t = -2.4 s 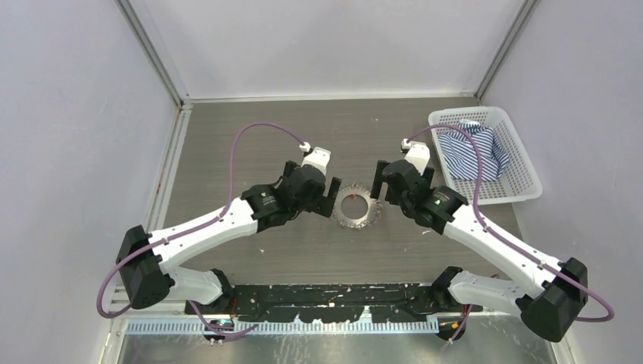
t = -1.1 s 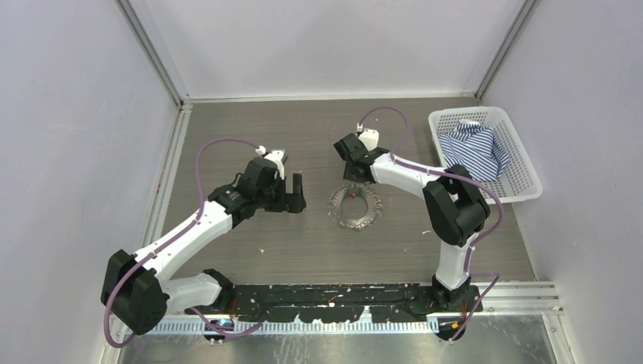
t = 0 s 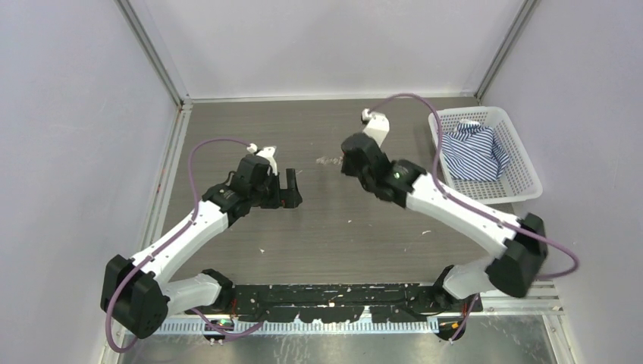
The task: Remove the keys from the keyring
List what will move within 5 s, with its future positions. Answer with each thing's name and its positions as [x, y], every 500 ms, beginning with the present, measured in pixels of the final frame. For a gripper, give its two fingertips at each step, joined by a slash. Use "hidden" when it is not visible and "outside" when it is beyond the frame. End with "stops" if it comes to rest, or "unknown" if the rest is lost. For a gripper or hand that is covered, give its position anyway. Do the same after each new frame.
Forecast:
large metal keyring with small wire loops: [344, 162] [330, 233] [327, 254] [333, 236] [337, 225] [337, 225] [337, 225] [337, 225] [341, 222] [353, 240] [352, 236]
small key with red tag: hidden [313, 289] [318, 278] [329, 256] [335, 244] [334, 245] [334, 245] [334, 244] [343, 237] [357, 225] hidden
robot's left gripper: [273, 199]/[301, 199] [280, 206]/[306, 205] [282, 233]/[303, 234] [288, 239]/[304, 240] [298, 240]/[309, 242] [295, 230]/[307, 230] [296, 229]/[307, 230] [295, 231]/[306, 231] [305, 226]/[315, 228] [325, 203]/[337, 210] [329, 204]/[339, 214]
robot's right gripper: [347, 159]/[348, 159] [354, 229]/[376, 230] [336, 252]/[357, 247] [341, 207]/[350, 207] [338, 224]/[354, 222] [335, 243]/[343, 242] [334, 247]/[340, 247] [342, 246]/[347, 247] [349, 236]/[349, 236] [355, 213]/[355, 212] [351, 209]/[351, 209]

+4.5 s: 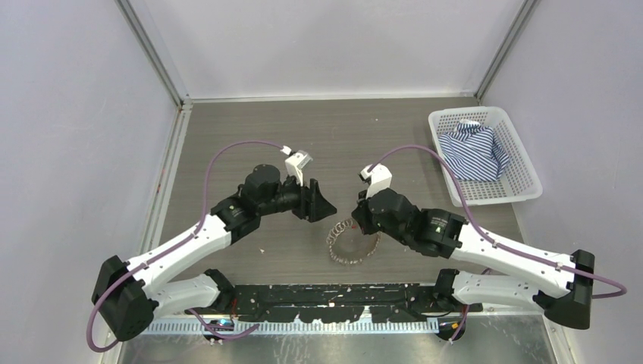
large metal keyring with small wire loops: [353, 240] [352, 236] [346, 234] [340, 231] [337, 230] [337, 230] [338, 230] [339, 230] [339, 230] [339, 230] [342, 237]
small key with red tag: [357, 225] hidden hidden [349, 249] [349, 249] [349, 249] [351, 250] [352, 250] [351, 250] [352, 252] [350, 247]
robot's left gripper: [325, 203]/[336, 210] [329, 203]/[339, 214] [306, 209]/[318, 212] [302, 226]/[312, 227] [305, 228]/[315, 229] [313, 224]/[322, 225] [328, 226]/[336, 227] [328, 231]/[333, 231] [328, 231]/[333, 232] [328, 230]/[333, 231] [336, 212]/[341, 215]
robot's right gripper: [355, 213]/[355, 213] [351, 209]/[351, 209] [340, 198]/[341, 198] [340, 243]/[357, 239] [341, 239]/[353, 236] [348, 246]/[356, 245] [355, 253]/[364, 252] [359, 248]/[363, 248] [355, 248]/[359, 247] [360, 247]/[360, 247] [354, 235]/[354, 235]

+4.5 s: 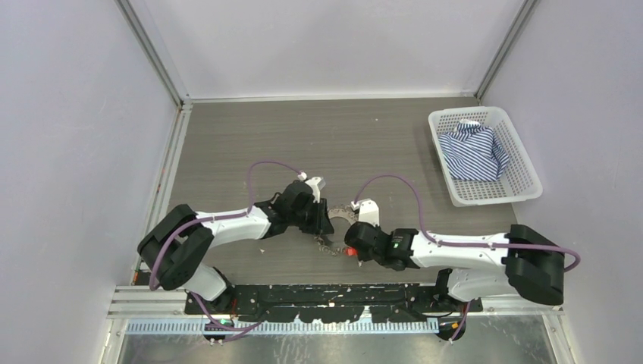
large metal keyring with small wire loops: [339, 230] [343, 238] [347, 246] [347, 227] [350, 239] [352, 244] [354, 243] [356, 243] [356, 243] [354, 244] [346, 247]
small key with red tag: [353, 252] [349, 247] [346, 241] [342, 226] [346, 262] [346, 275] [347, 275] [349, 274] [351, 275] [352, 270] [346, 253]
robot's left gripper: [328, 230]/[333, 231] [336, 212]/[341, 215] [337, 220]/[341, 223] [334, 227]/[337, 230] [314, 234]/[320, 236] [321, 246]/[326, 246] [345, 243]/[345, 243] [341, 250]/[342, 250] [340, 245]/[340, 245] [334, 241]/[335, 241] [332, 219]/[334, 220]
robot's right gripper: [360, 246]/[360, 246] [353, 235]/[353, 235] [347, 230]/[347, 230] [351, 216]/[351, 216] [341, 262]/[341, 262] [341, 265]/[341, 265] [346, 262]/[347, 262] [352, 264]/[352, 264] [355, 263]/[355, 263] [356, 262]/[356, 262] [348, 245]/[348, 245]

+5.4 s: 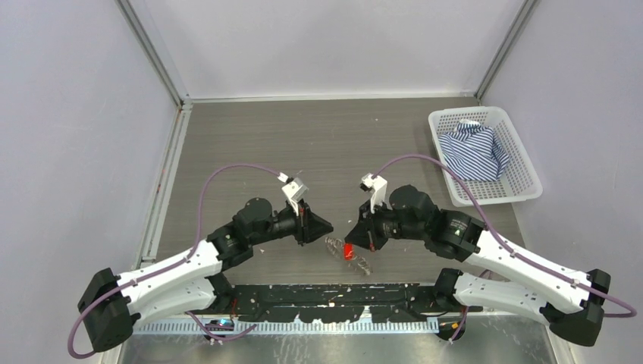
large metal keyring with small wire loops: [348, 255] [332, 243] [335, 235] [338, 236] [337, 246] [338, 255] [341, 250] [343, 244] [354, 240] [344, 205] [341, 176]
small key with red tag: [349, 251] [328, 231] [335, 226] [339, 226] [339, 233] [341, 240] [345, 241] [348, 241] [349, 236] [352, 219] [352, 195]
robot's left gripper: [331, 226]/[333, 228] [328, 224]/[330, 228] [333, 228]/[335, 232] [316, 220]/[320, 226] [314, 213]/[321, 229] [319, 211]/[326, 241] [338, 212]/[341, 246] [349, 221]/[352, 241] [352, 227]/[353, 229] [346, 198]/[347, 201] [348, 177]/[350, 179]
robot's right gripper: [347, 238]/[347, 238] [332, 218]/[332, 218] [332, 212]/[332, 212] [331, 212]/[331, 212] [332, 220]/[332, 220] [335, 223]/[335, 223] [339, 226]/[339, 226] [340, 226]/[340, 226] [342, 226]/[342, 226] [352, 212]/[352, 212] [361, 212]/[367, 197]

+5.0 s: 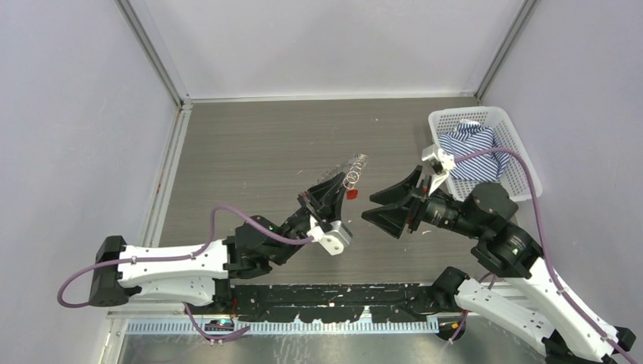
large metal keyring with small wire loops: [341, 174] [337, 174] [339, 174] [341, 173] [341, 173] [343, 171] [345, 176] [344, 190] [344, 203] [347, 217] [358, 232]
small key with red tag: [352, 193] [335, 201] [339, 200] [339, 199] [334, 198] [336, 199] [339, 193] [348, 202] [357, 211] [365, 215] [373, 215]
robot's left gripper: [347, 176]/[349, 178] [332, 174]/[334, 177] [335, 177]/[337, 180] [334, 175]/[337, 178] [337, 175]/[339, 178] [338, 176]/[340, 179] [337, 174]/[339, 177] [347, 181]/[349, 183] [340, 195]/[342, 198] [344, 208]/[348, 215] [340, 212]/[348, 232]
robot's right gripper: [363, 212]/[370, 196] [355, 205]/[360, 182] [342, 199]/[341, 170] [338, 203]/[329, 176] [335, 213]/[323, 187] [333, 209]/[323, 187] [325, 196]/[324, 194] [339, 204]/[339, 203] [350, 209]/[351, 209] [354, 215]/[354, 215] [362, 214]/[362, 214]

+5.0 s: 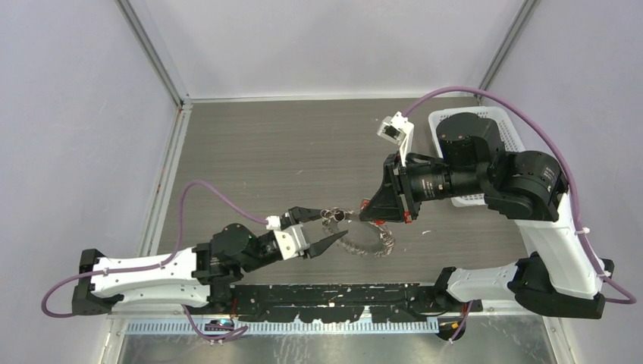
large metal keyring with small wire loops: [358, 232] [361, 233] [357, 235] [358, 241] [360, 246] [361, 248] [367, 243] [365, 234] [363, 222] [361, 216] [360, 214]
small key with red tag: [373, 214] [374, 220] [373, 228] [372, 232] [372, 236] [373, 239] [373, 239] [378, 235] [377, 229] [374, 221] [376, 214]
robot's left gripper: [341, 212]/[349, 231] [339, 212]/[347, 244] [355, 204]/[364, 239] [365, 211]/[371, 246] [367, 216]/[372, 249] [374, 228]/[376, 255] [377, 236]/[377, 244] [377, 223]/[378, 228] [369, 207]/[371, 211] [360, 200]/[363, 204] [358, 199]/[360, 203]
robot's right gripper: [362, 214]/[362, 214] [363, 221]/[363, 221] [361, 230]/[361, 230] [361, 237]/[361, 237] [362, 241]/[362, 241] [361, 243]/[361, 242] [363, 243]/[363, 242] [368, 238]/[368, 238] [368, 232]/[368, 232] [363, 223]/[363, 223] [365, 214]/[366, 213]

